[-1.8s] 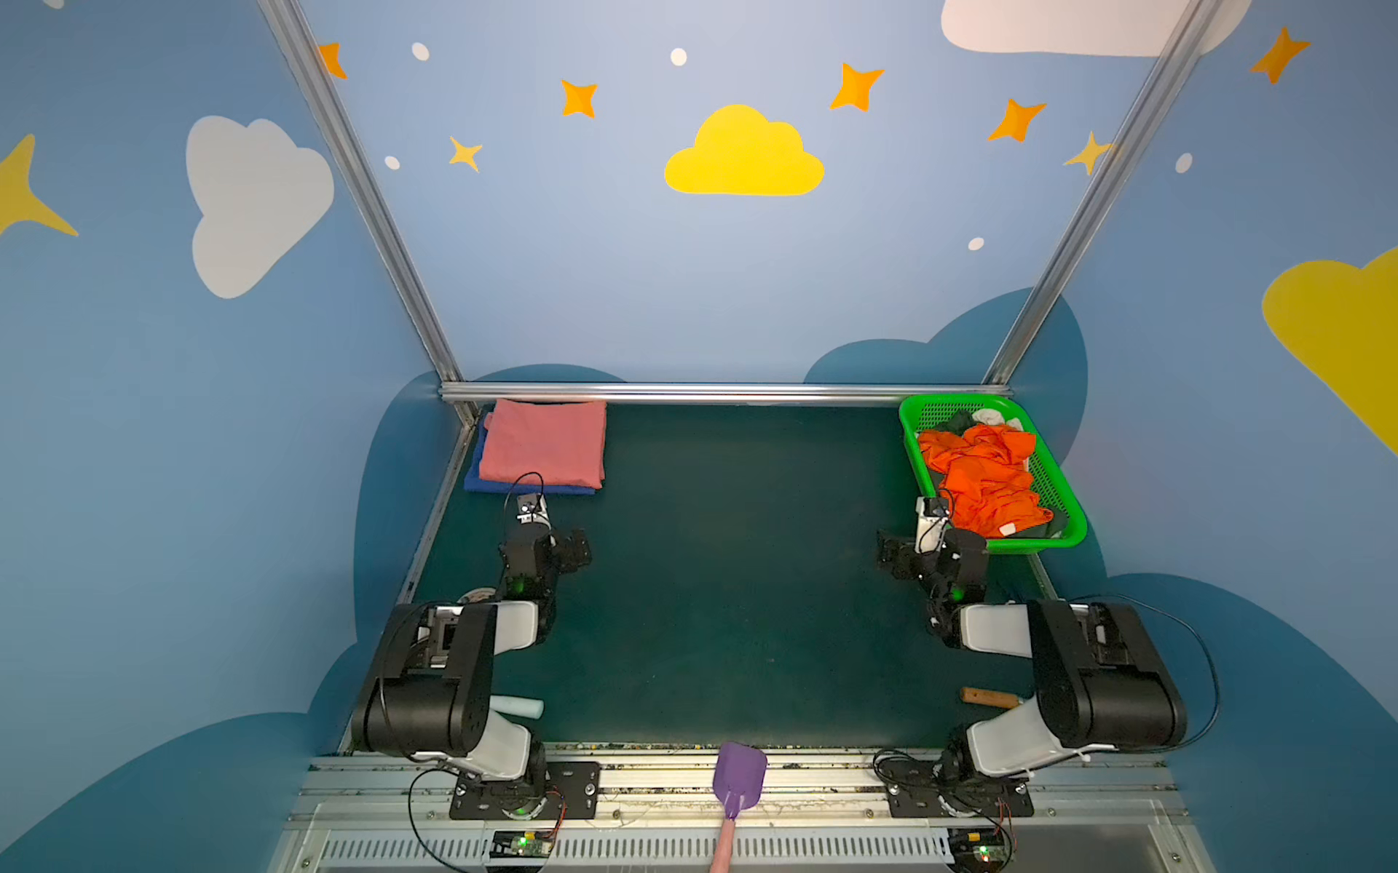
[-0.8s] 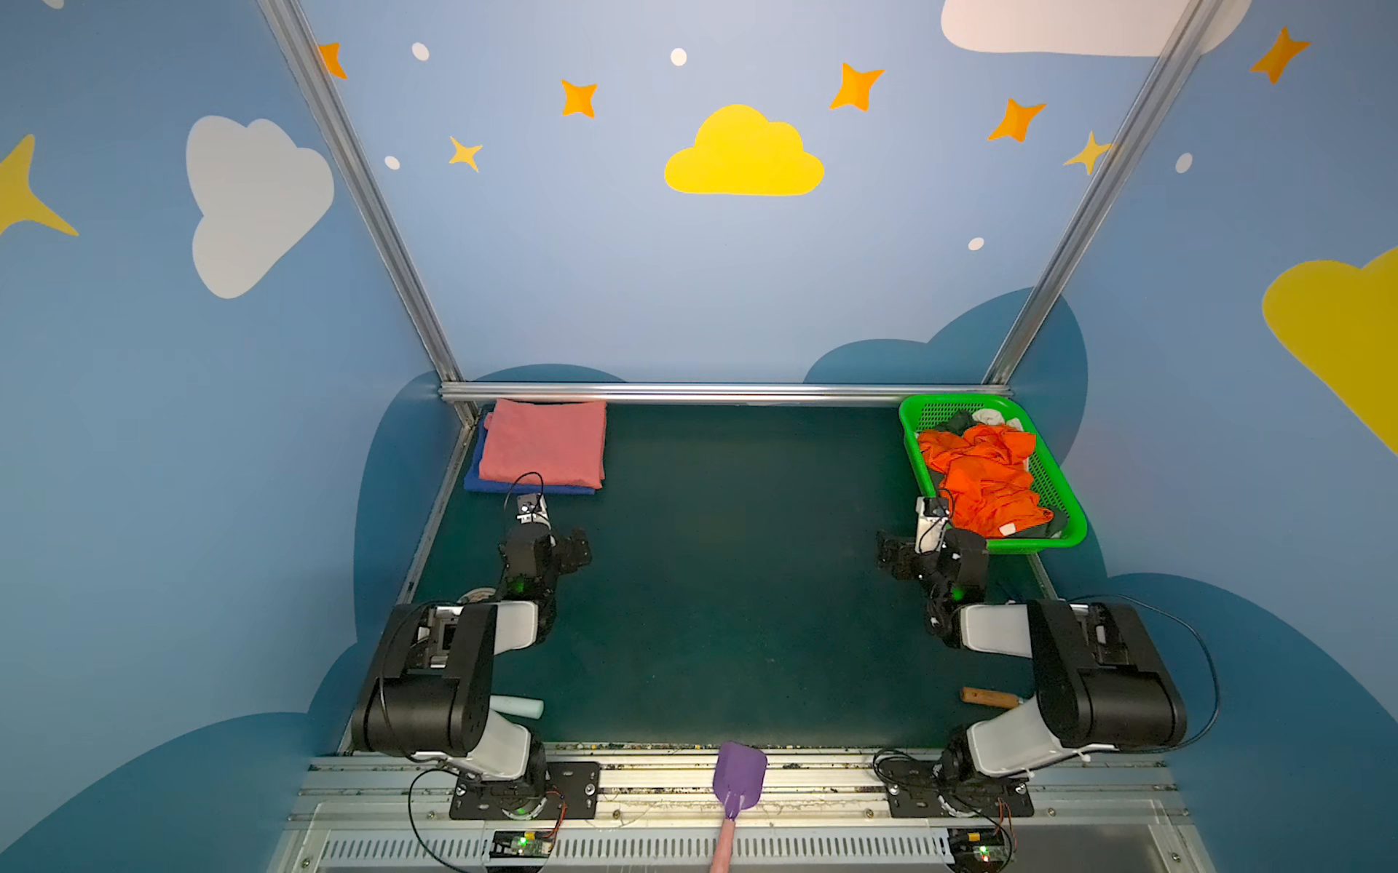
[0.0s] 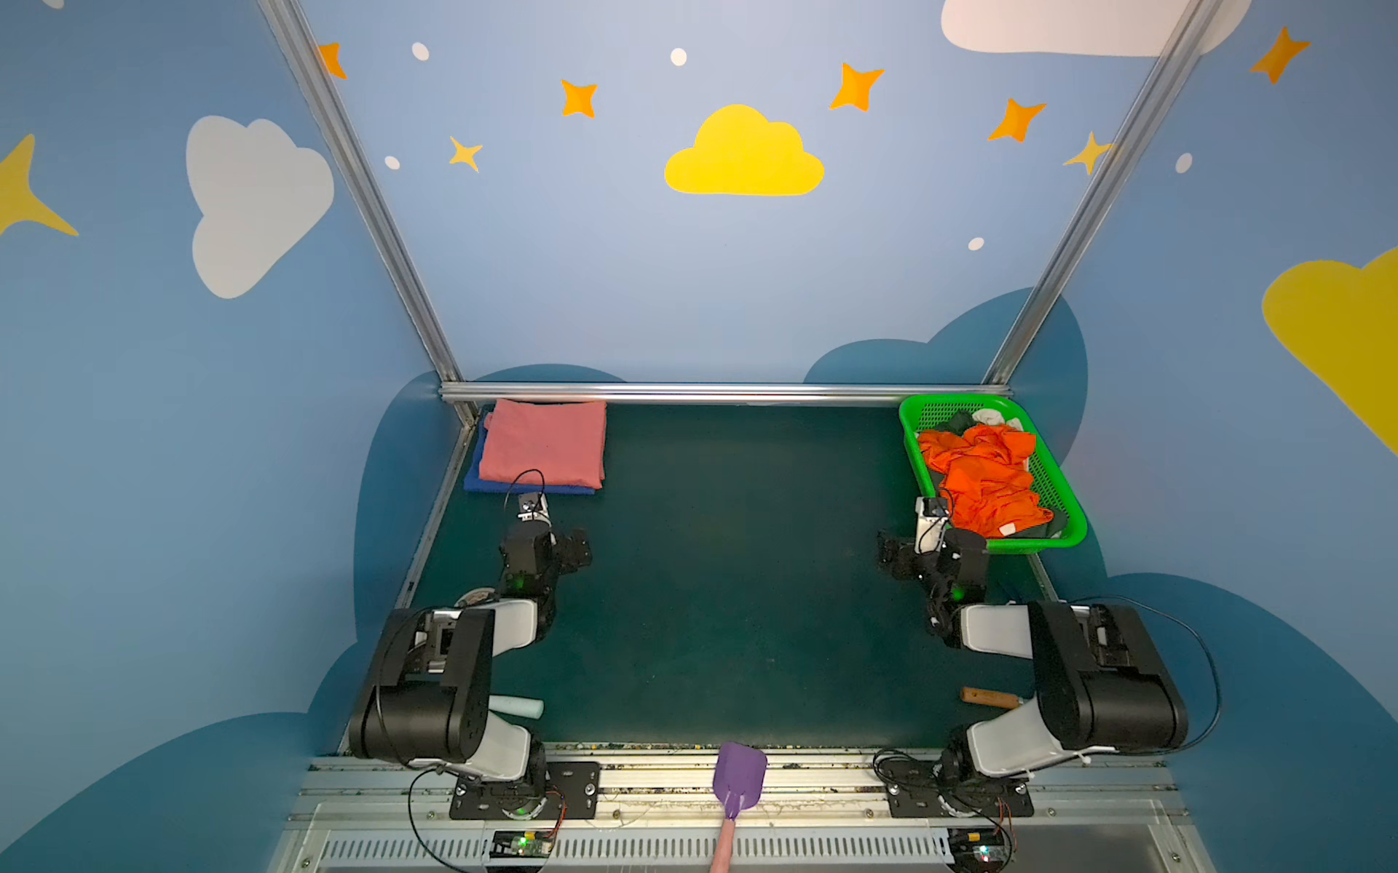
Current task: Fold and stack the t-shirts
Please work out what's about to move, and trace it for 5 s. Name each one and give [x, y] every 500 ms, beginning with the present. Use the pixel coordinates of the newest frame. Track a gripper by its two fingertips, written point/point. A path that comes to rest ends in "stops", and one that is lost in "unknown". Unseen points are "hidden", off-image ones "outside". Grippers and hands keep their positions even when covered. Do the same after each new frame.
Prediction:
orange t-shirt: [983, 478] [983, 478] [983, 478] [983, 478] [983, 479] [983, 481] [983, 482] [972, 479] [943, 477] [884, 465] [841, 447]
robot's left gripper: [529, 534]/[581, 530] [530, 469]/[585, 462] [556, 480]/[605, 469] [559, 493]/[609, 486] stops
robot's right gripper: [881, 532]/[927, 531] [868, 516]/[914, 509] [916, 456]/[969, 459] [967, 455]/[1001, 467] [952, 472]/[974, 481] [944, 479]/[966, 489] [954, 479]/[954, 479] [961, 451]/[961, 451] [984, 404]/[984, 404] [872, 353]/[872, 353] [867, 357]/[867, 357]

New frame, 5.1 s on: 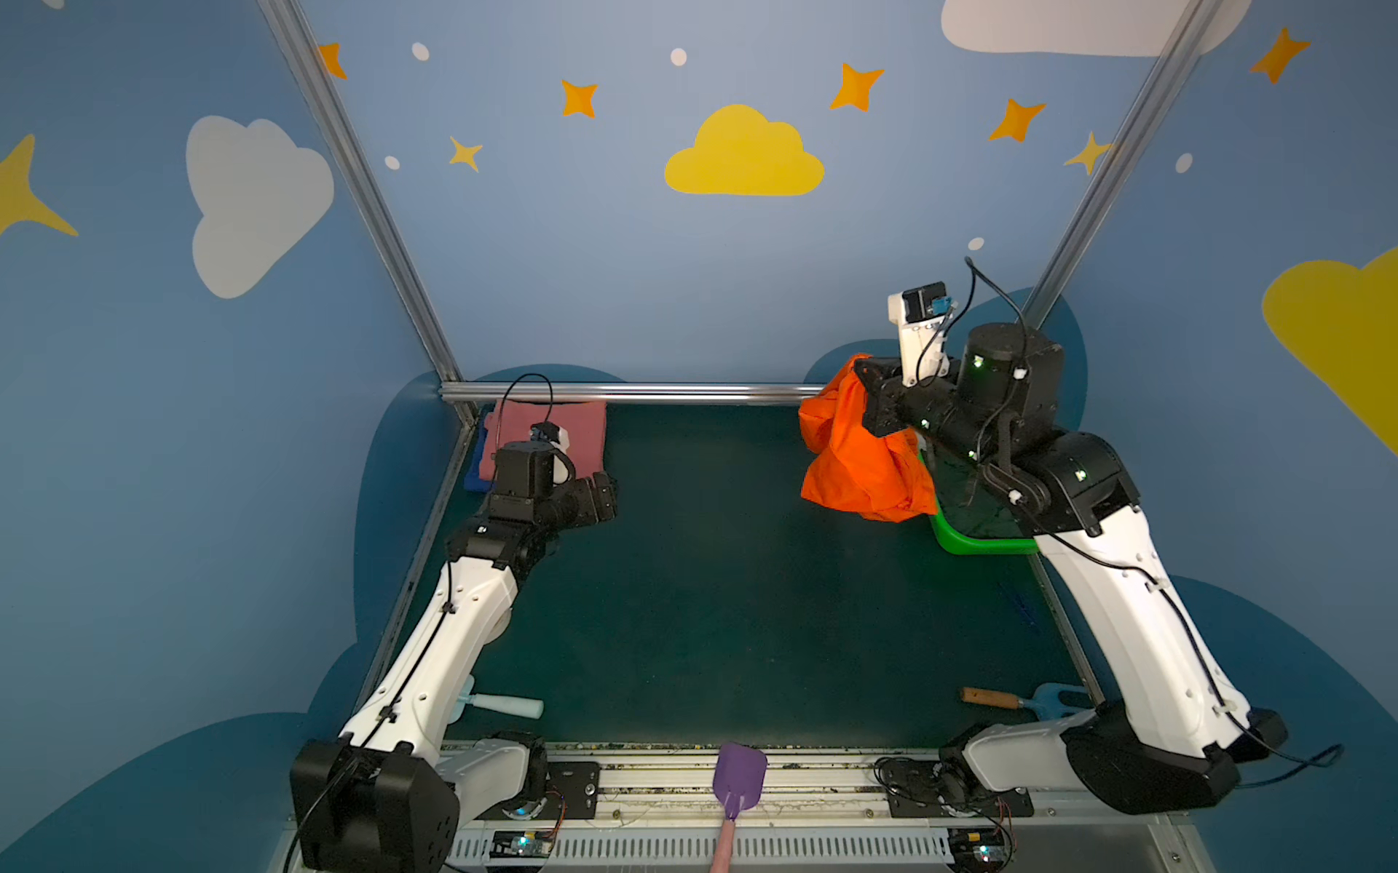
orange t-shirt: [865, 447] [756, 519] [712, 548] [712, 548] [712, 548] [712, 548] [712, 548] [715, 548] [727, 546] [735, 533] [737, 510]
robot's left gripper: [568, 490]/[617, 487] [566, 490]/[616, 487] [613, 509]/[650, 511] [734, 583]/[765, 603] [725, 598]/[752, 617] [732, 594]/[750, 607] [738, 590]/[747, 596] [742, 590]/[742, 590] [742, 570]/[742, 570] [664, 495]/[664, 495] [576, 444]/[577, 444]
robot's right gripper: [856, 361]/[856, 361] [700, 459]/[714, 456] [755, 458]/[778, 456] [844, 496]/[868, 500] [841, 516]/[863, 521] [839, 514]/[859, 519] [837, 514]/[855, 520] [839, 525]/[856, 530] [847, 530]/[847, 530] [892, 460]/[892, 460] [953, 424]/[953, 424]

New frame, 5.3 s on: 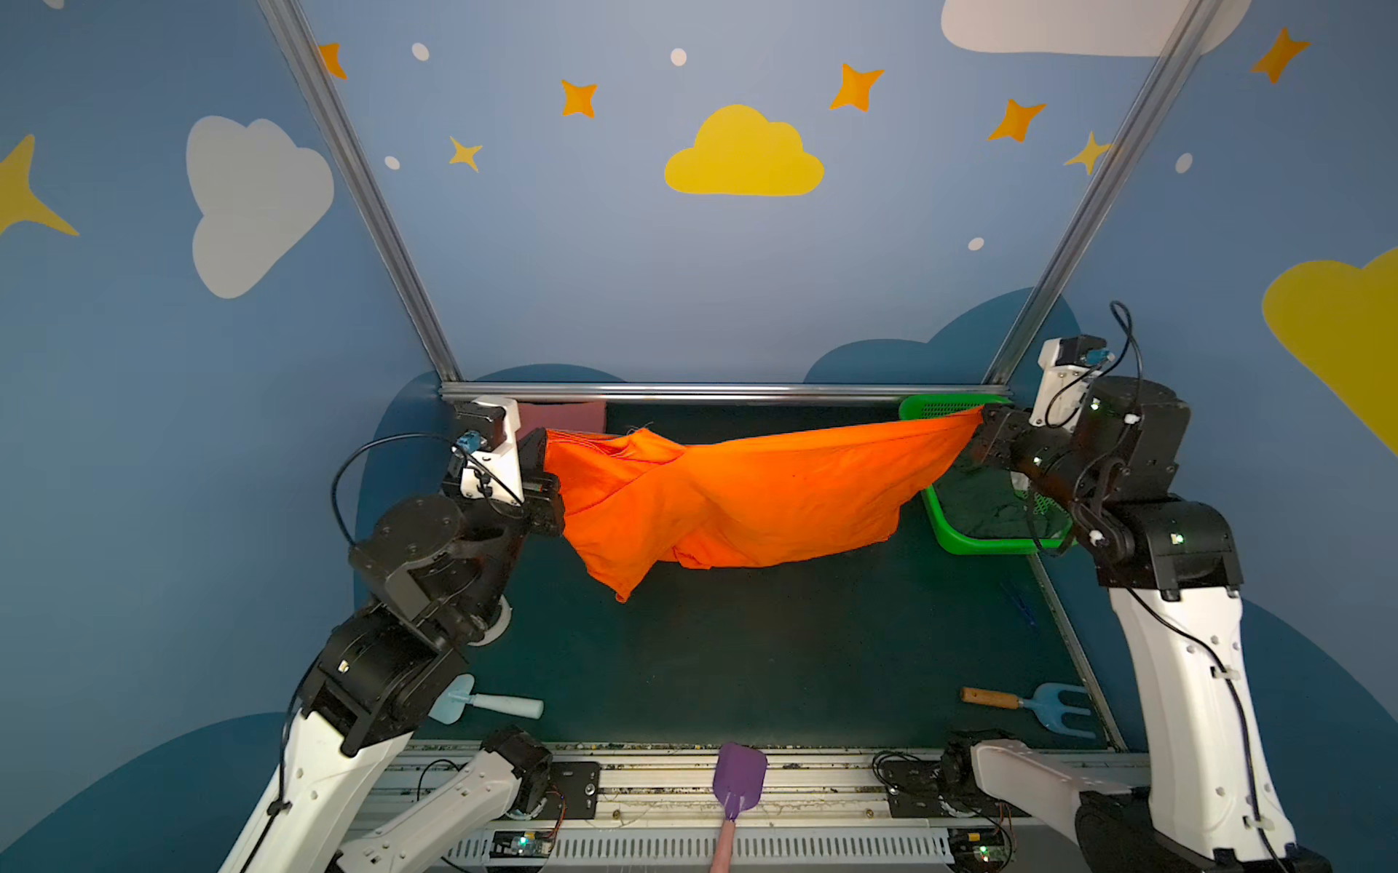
orange t-shirt: [738, 498] [735, 460] [728, 415] [719, 387] [729, 485] [735, 571] [737, 571] [732, 557] stops
robot's left gripper: [545, 429]/[546, 429] [572, 382]/[573, 382] [564, 227]/[564, 227] [529, 242]/[530, 242] [535, 239]/[536, 239] [638, 384]/[639, 384] [655, 414]/[655, 415] [647, 384]/[647, 384] [625, 386]/[653, 385] [604, 377]/[626, 376] [639, 544]/[640, 544]
robot's right gripper: [992, 405]/[992, 405] [956, 390]/[956, 390] [943, 283]/[943, 283] [986, 306]/[986, 306] [995, 310]/[995, 310] [862, 437]/[862, 437] [844, 468]/[844, 468] [859, 442]/[861, 443] [857, 425]/[868, 432] [844, 412]/[860, 419] [851, 547]/[853, 548]

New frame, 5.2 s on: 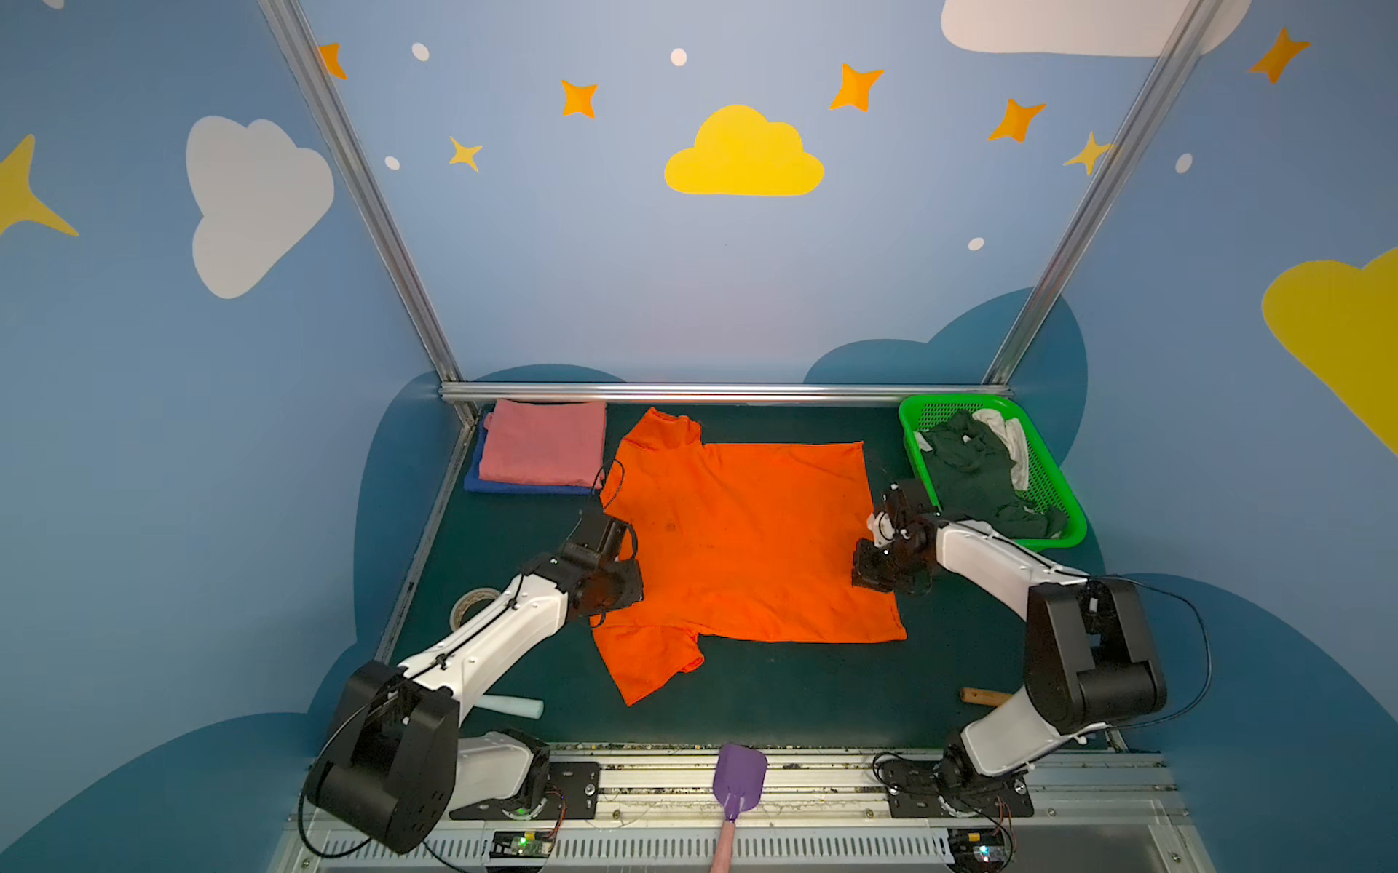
robot's left gripper: [634, 592]/[634, 592] [619, 647]/[619, 646] [590, 669]/[591, 669] [607, 538]/[623, 533] [622, 434]/[650, 431] [612, 417]/[640, 415] [620, 417]/[648, 414] [624, 428]/[647, 424] [629, 437]/[638, 435] stops
robot's right gripper: [854, 581]/[854, 581] [858, 608]/[863, 610] [863, 610]/[872, 613] [847, 529]/[862, 534] [841, 455]/[856, 461] [845, 449]/[860, 457] [849, 437]/[865, 448] [847, 434]/[863, 445] [850, 432]/[863, 442] [851, 430]/[861, 438] [857, 442]/[857, 442]

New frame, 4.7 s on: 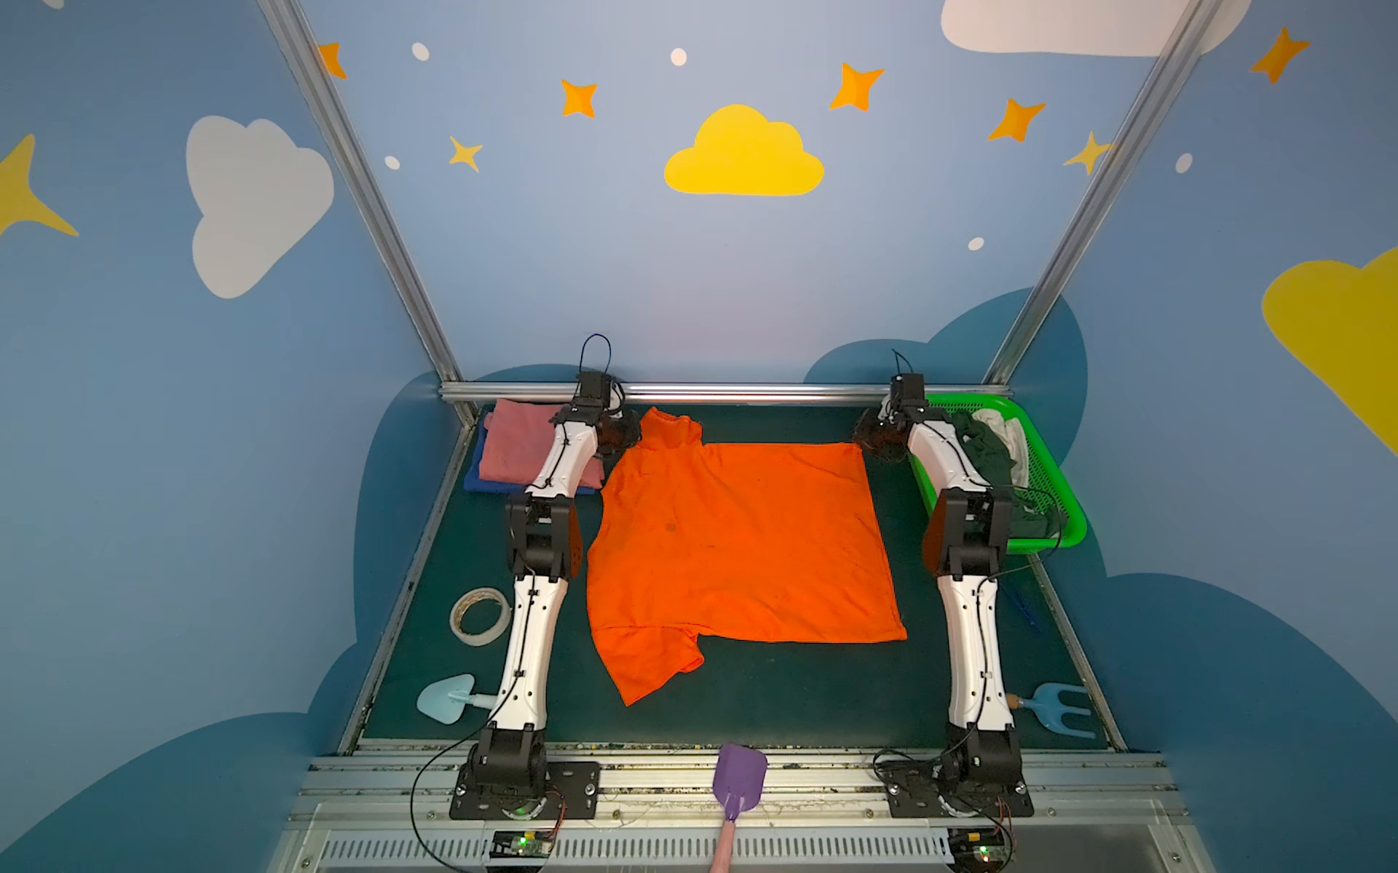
robot's left gripper: [637, 435]/[638, 435] [640, 436]/[640, 436] [640, 420]/[640, 420] [635, 442]/[636, 442] [624, 460]/[625, 460] [611, 481]/[620, 481] [599, 458]/[626, 456] [657, 464]/[688, 468] [664, 472]/[681, 475] [674, 480]/[674, 480] [668, 487]/[668, 487]
robot's right gripper: [852, 434]/[860, 441] [857, 442]/[858, 442] [855, 443]/[855, 443] [860, 456]/[860, 456] [870, 486]/[871, 486] [877, 496]/[877, 496] [869, 507]/[887, 512] [878, 494]/[904, 500] [884, 502]/[912, 508] stops

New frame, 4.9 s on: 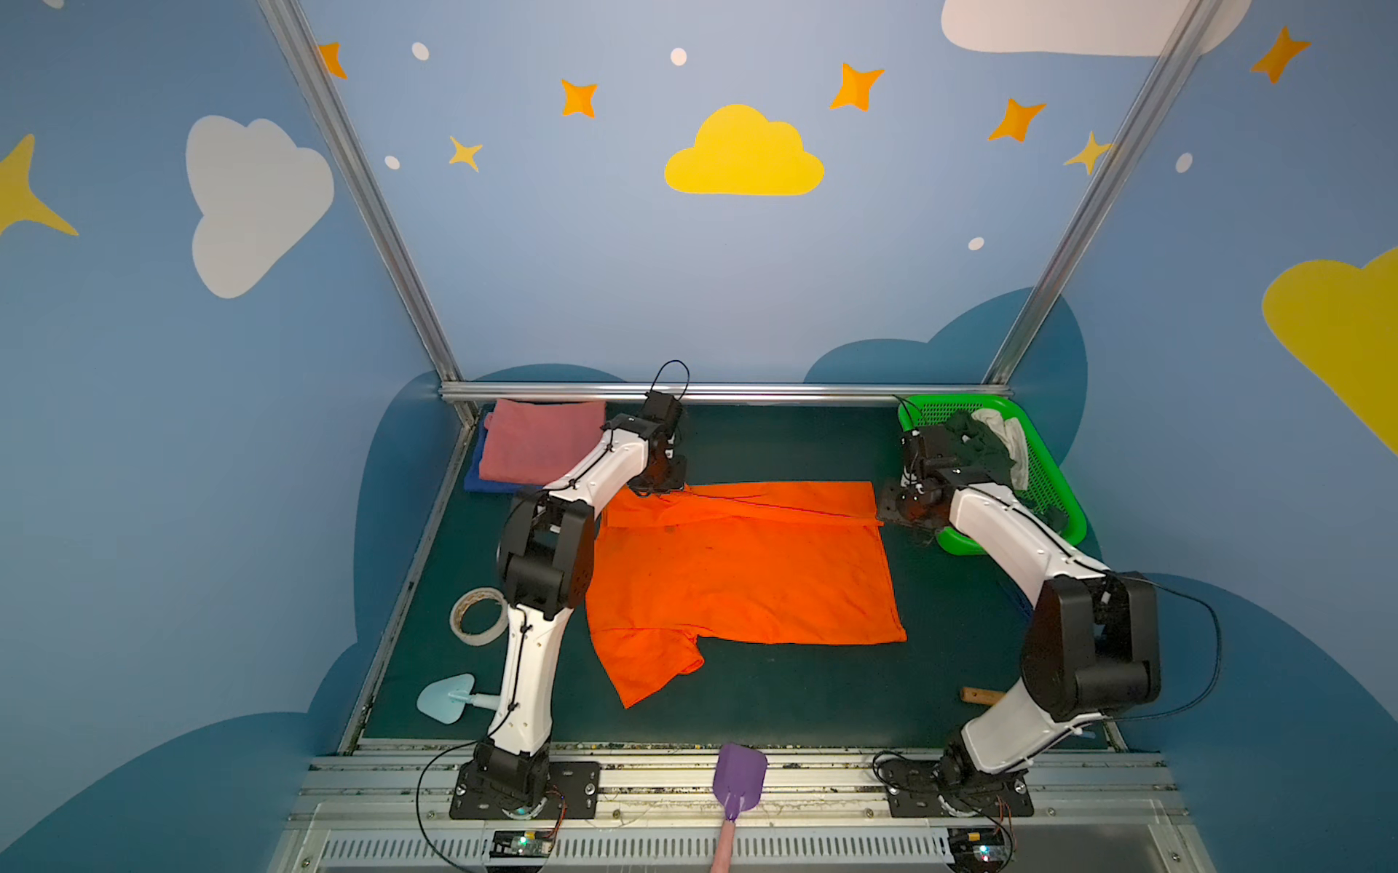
robot's left gripper: [668, 486]/[668, 486] [671, 532]/[676, 533] [647, 501]/[683, 503] [618, 481]/[650, 477] [640, 503]/[654, 500] [639, 494]/[650, 492] [639, 508]/[646, 507] [645, 513]/[661, 510] [656, 530]/[676, 527] [644, 573]/[665, 569] [639, 584]/[660, 580]
robot's right gripper: [884, 507]/[911, 513] [867, 519]/[894, 525] [801, 501]/[823, 504] [690, 485]/[707, 487] [671, 509]/[689, 513] [672, 524]/[674, 524] [680, 541]/[683, 541] [685, 551]/[692, 550] [697, 565]/[712, 564] [676, 563]/[696, 559] [676, 543]/[699, 538]

